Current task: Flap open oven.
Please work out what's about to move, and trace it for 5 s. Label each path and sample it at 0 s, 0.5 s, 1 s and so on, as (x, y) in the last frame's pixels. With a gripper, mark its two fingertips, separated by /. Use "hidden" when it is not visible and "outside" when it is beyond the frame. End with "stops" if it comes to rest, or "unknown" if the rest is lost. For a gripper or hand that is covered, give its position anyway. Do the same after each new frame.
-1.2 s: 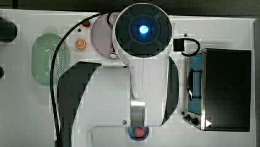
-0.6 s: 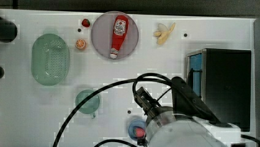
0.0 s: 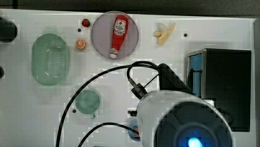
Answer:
blue oven door with black handle: (195, 84) (195, 84) (195, 84) (195, 84) (195, 84) (195, 84) (195, 84) (195, 84) (187, 83) (178, 83) (173, 83)
gripper: (154, 108)/(147, 100) (162, 103)/(154, 97) (183, 94)/(175, 90) (197, 93)/(189, 91) (204, 92)/(197, 90) (206, 89)/(199, 87) (201, 89)/(195, 88) (201, 88)/(194, 88) (186, 83)/(180, 83) (169, 82)/(163, 82) (158, 87)/(153, 88)

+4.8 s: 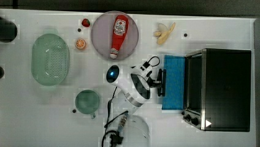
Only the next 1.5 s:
gripper: (160, 86)/(155, 86) (158, 86)/(153, 86) (157, 84)/(152, 83) (149, 70)/(144, 68)

